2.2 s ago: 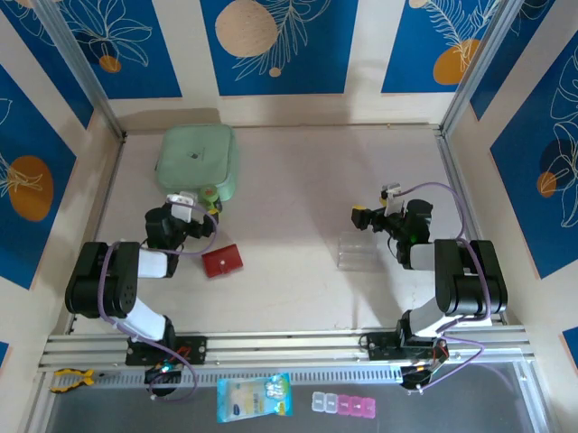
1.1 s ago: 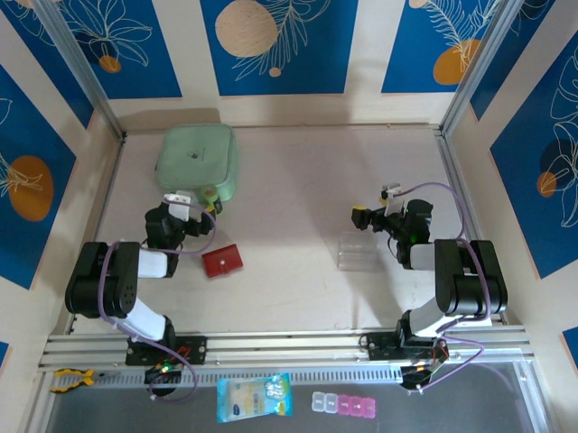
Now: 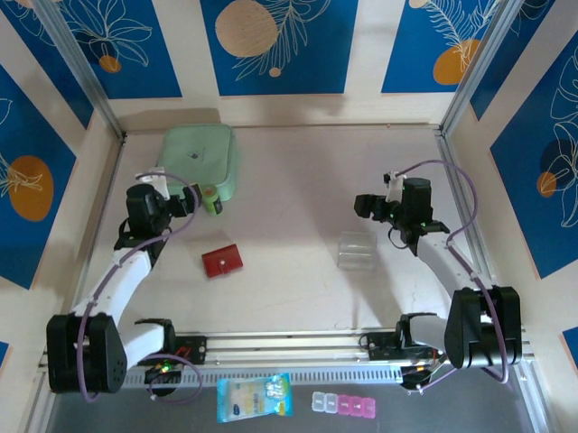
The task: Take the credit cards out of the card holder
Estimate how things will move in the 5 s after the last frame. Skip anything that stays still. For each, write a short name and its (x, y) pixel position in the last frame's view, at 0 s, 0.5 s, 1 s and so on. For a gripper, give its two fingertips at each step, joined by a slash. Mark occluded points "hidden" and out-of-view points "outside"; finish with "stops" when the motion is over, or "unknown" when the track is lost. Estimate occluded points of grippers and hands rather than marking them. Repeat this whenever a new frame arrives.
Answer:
clear acrylic card stand: (358, 251) (358, 251) (358, 251) (357, 250) (352, 247) (337, 236) (316, 222) (304, 217) (299, 213) stops
robot's left gripper: (162, 191)/(194, 187) (174, 201)/(204, 197) (174, 207)/(203, 204) (174, 208)/(203, 204) (173, 208)/(203, 204) (172, 208)/(202, 204) stops
robot's right gripper: (360, 200)/(383, 201) (372, 232)/(385, 236) (377, 241)/(384, 244) (375, 241)/(380, 242) (374, 240)/(376, 241) (363, 230)/(363, 230) (327, 207)/(327, 207) (319, 205)/(319, 205) (319, 204)/(319, 204) (318, 202)/(321, 202) (317, 198)/(319, 198)

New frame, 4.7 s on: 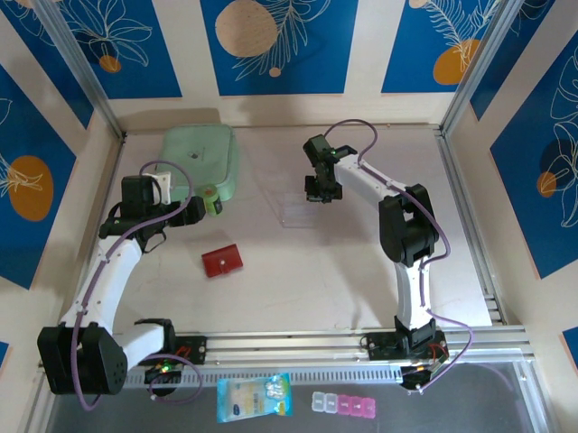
red card holder wallet: (222, 261) (222, 261) (222, 261) (223, 262) (223, 264) (227, 268) (231, 272) (232, 275) (233, 276) (247, 272) (271, 266)
robot's left gripper: (169, 210)/(199, 206) (169, 210)/(199, 206) (180, 216)/(208, 211) (211, 238)/(238, 235) (218, 245)/(245, 245) (220, 261)/(250, 265) (217, 263)/(247, 271) (221, 270)/(249, 278) (222, 273)/(248, 280) (234, 273)/(256, 279) (261, 264)/(283, 267)
robot's right gripper: (317, 200)/(321, 200) (317, 198)/(319, 198) (315, 196)/(324, 196) (313, 219)/(326, 219) (313, 223)/(327, 223) (311, 225)/(325, 225) (312, 227)/(326, 227) (311, 227)/(325, 227) (311, 227)/(326, 227) (314, 228)/(328, 228) (330, 228)/(344, 229)

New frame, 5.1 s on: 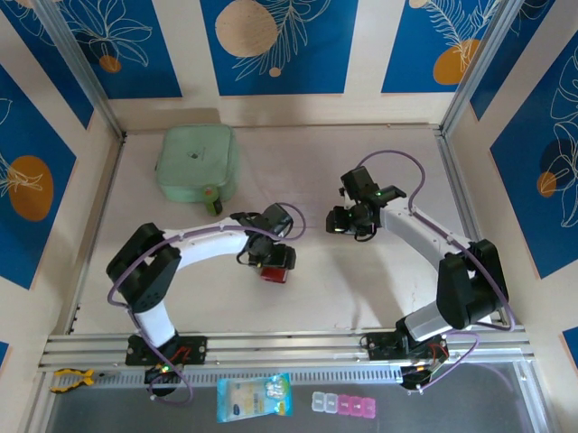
red card holder wallet: (276, 264) (294, 268) (301, 269) stops
robot's left gripper: (267, 263)/(288, 266) (283, 267)/(308, 267) (285, 270)/(309, 270) (273, 262)/(290, 259) (273, 259)/(278, 257) (273, 263)/(277, 262) (274, 263)/(278, 261) (277, 266)/(280, 265) (287, 265)/(290, 264) (293, 271)/(296, 270) (293, 272)/(295, 271)
robot's right gripper: (332, 228)/(347, 229) (333, 229)/(347, 231) (329, 231)/(342, 233) (315, 248)/(329, 249) (304, 265)/(316, 265) (302, 266)/(313, 265) (304, 267)/(313, 266) (306, 267)/(310, 267) (308, 266)/(308, 266) (308, 266)/(308, 266) (315, 264)/(315, 264)

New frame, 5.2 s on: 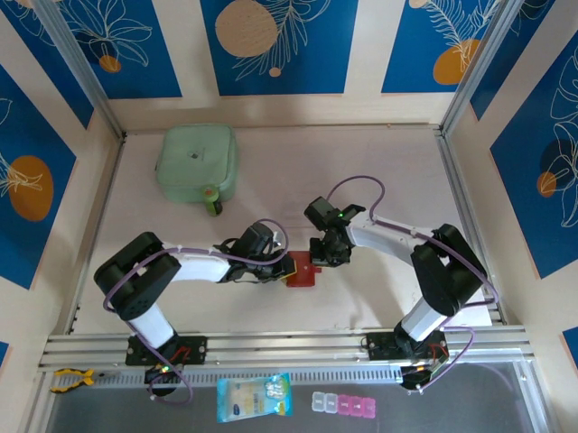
red card holder wallet: (301, 269) (301, 269) (301, 269) (301, 269) (301, 269) (302, 268) (306, 264) (295, 260) (285, 260) stops
robot's left gripper: (293, 272)/(295, 271) (293, 272)/(296, 271) (293, 272)/(296, 271) (293, 272)/(296, 271) (293, 272)/(296, 271) (285, 265)/(292, 263) (262, 254)/(272, 250) (256, 255)/(265, 251) (256, 257)/(265, 253) (259, 259)/(265, 256) (268, 263)/(272, 261)
robot's right gripper: (322, 264)/(322, 264) (325, 264)/(330, 264) (322, 269)/(328, 269) (320, 269)/(324, 270) (317, 268)/(319, 268) (320, 266)/(321, 266) (321, 258)/(322, 258) (308, 249)/(309, 249) (305, 249)/(306, 249) (303, 247)/(303, 247) (309, 248)/(309, 248)

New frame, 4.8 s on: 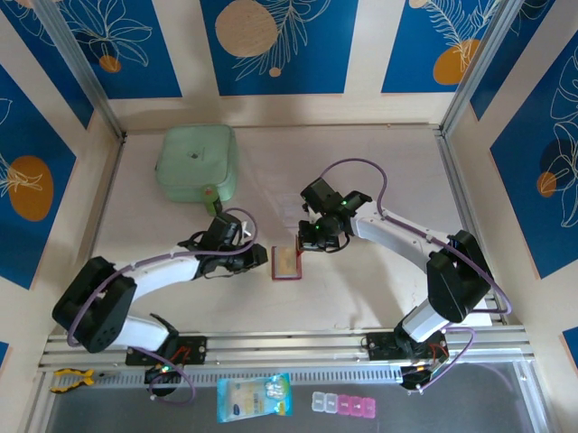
red card holder wallet: (287, 261) (291, 261) (295, 261) stops
robot's left gripper: (263, 261)/(268, 259) (274, 263)/(276, 262) (275, 265)/(276, 265) (273, 269)/(273, 269) (272, 269)/(273, 269) (272, 270)/(272, 269) (272, 270)/(272, 269) (272, 270)/(272, 269) (272, 270)/(272, 270) (271, 269)/(271, 269) (274, 256)/(275, 256)
robot's right gripper: (304, 248)/(305, 248) (319, 251)/(320, 251) (327, 257)/(328, 257) (331, 260)/(334, 260) (336, 257)/(348, 257) (319, 242)/(333, 241) (308, 254)/(334, 252) (312, 257)/(337, 254) (315, 261)/(338, 259) (316, 261)/(336, 259) (310, 251)/(329, 250)

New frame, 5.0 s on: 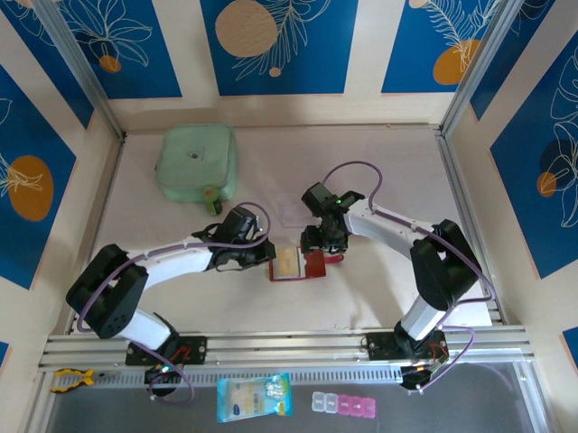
robot's left gripper: (274, 257)/(275, 256) (280, 261)/(280, 261) (278, 266)/(279, 266) (278, 266)/(279, 266) (277, 265)/(278, 265) (276, 266)/(277, 266) (276, 267)/(276, 267) (276, 268)/(276, 268) (274, 270)/(274, 269) (269, 269)/(269, 269) (274, 261)/(275, 261)
robot's right gripper: (310, 251)/(330, 250) (296, 254)/(306, 255) (291, 255)/(299, 256) (291, 259)/(297, 260) (292, 260)/(298, 261) (293, 260)/(298, 260) (296, 258)/(302, 259) (299, 257)/(306, 258) (299, 258)/(305, 259) (296, 258)/(302, 259) (293, 257)/(300, 258)

